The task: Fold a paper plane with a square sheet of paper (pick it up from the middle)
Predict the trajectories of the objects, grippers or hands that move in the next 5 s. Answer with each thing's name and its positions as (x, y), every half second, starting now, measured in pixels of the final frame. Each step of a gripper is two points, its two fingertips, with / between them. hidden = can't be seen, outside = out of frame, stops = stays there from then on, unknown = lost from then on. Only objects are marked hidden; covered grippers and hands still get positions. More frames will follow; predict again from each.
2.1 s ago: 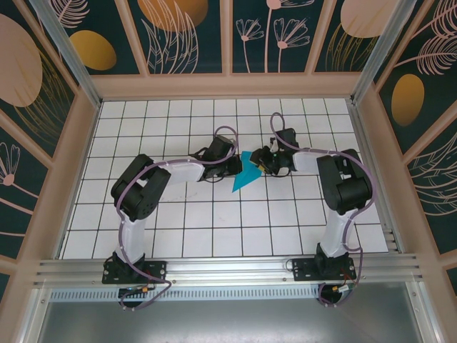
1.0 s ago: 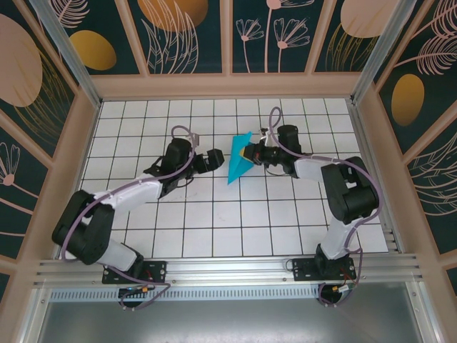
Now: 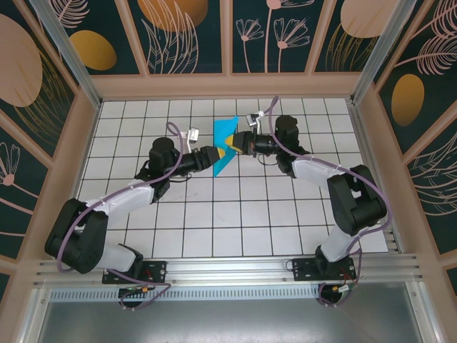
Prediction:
blue folded paper: (225, 144) (214, 140) (204, 136) (200, 148) (209, 161) (212, 168) (211, 169) (213, 173) (219, 175) (226, 177) (231, 178)
robot's left gripper: (219, 156)/(224, 153) (219, 151)/(219, 151) (200, 146)/(202, 145) (196, 162)/(198, 162) (210, 169)/(225, 171) (179, 158)/(201, 153) (153, 172)/(173, 160) (153, 172)/(172, 160) (159, 170)/(178, 159) (165, 171)/(183, 161) (168, 171)/(186, 161)
robot's right gripper: (226, 141)/(226, 141) (224, 139)/(225, 140) (247, 136)/(261, 143) (260, 148)/(280, 157) (266, 153)/(285, 165) (234, 167)/(245, 172) (195, 171)/(201, 173) (200, 182)/(207, 182) (224, 186)/(231, 185) (219, 191)/(226, 192) (231, 194)/(237, 196)

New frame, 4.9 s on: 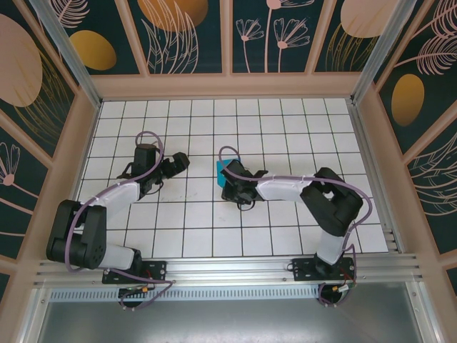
blue folded paper: (231, 178) (232, 177) (233, 178) (236, 178) (237, 177) stops
robot's left gripper: (168, 170)/(186, 160) (174, 171)/(190, 161) (186, 176)/(201, 166) (207, 185)/(219, 176) (223, 184)/(232, 175) (227, 183)/(235, 175) (227, 184)/(234, 178) (234, 179)/(234, 179) stops
robot's right gripper: (228, 194)/(234, 196) (236, 187)/(242, 189) (238, 175)/(243, 178) (242, 180)/(247, 182) (245, 179)/(249, 181) (246, 178)/(249, 181) (246, 178)/(249, 181) (245, 178)/(251, 180) (242, 176)/(263, 172) (246, 189)/(259, 179) (240, 190)/(249, 181)

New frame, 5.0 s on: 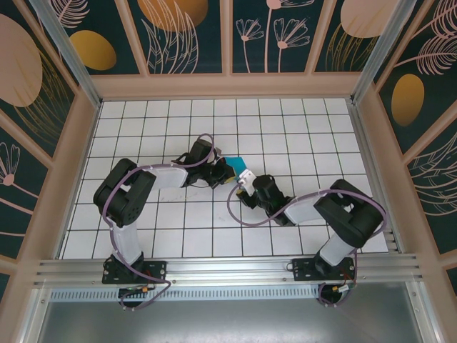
blue folded paper: (239, 174) (236, 174) (225, 174) (221, 173) stops
robot's left gripper: (235, 176)/(235, 176) (235, 176)/(235, 175) (216, 160)/(222, 153) (200, 161)/(207, 154) (199, 165)/(207, 159) (203, 166)/(209, 161) (209, 171)/(215, 168) (212, 173)/(217, 170) (215, 173)/(219, 171) stops
robot's right gripper: (240, 190)/(249, 182) (241, 184)/(245, 180) (233, 181)/(233, 181) (223, 182)/(223, 182) (223, 181)/(223, 181) stops

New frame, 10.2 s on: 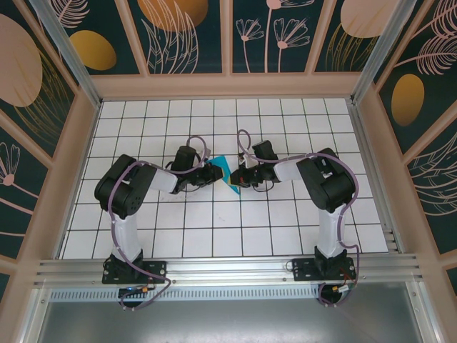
robot's right gripper: (229, 183)/(229, 183) (228, 182)/(229, 183) (232, 188)/(233, 189) (232, 189)/(234, 189) (235, 188)/(237, 189) (226, 185)/(228, 185) (230, 190)/(231, 190) (232, 191)/(233, 191) (233, 191)/(233, 191) (235, 194)/(235, 194) (240, 198)/(240, 198)

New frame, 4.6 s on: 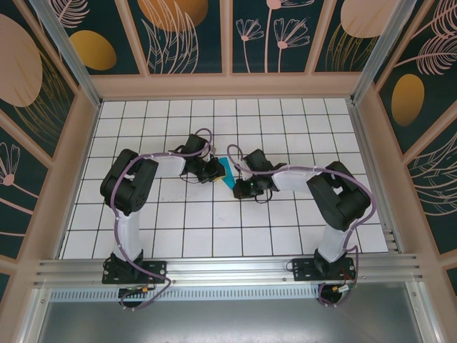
robot's left gripper: (222, 177)/(224, 176) (222, 177)/(224, 176) (222, 176)/(224, 175) (222, 172)/(226, 171) (215, 161)/(220, 160) (216, 163)/(221, 163) (223, 171)/(226, 171) (224, 175)/(226, 175) (221, 170)/(223, 170) (210, 162)/(213, 162) (202, 157)/(206, 156)
robot's right gripper: (235, 195)/(236, 195) (238, 195)/(238, 195) (230, 185)/(230, 185) (231, 188)/(232, 188) stops

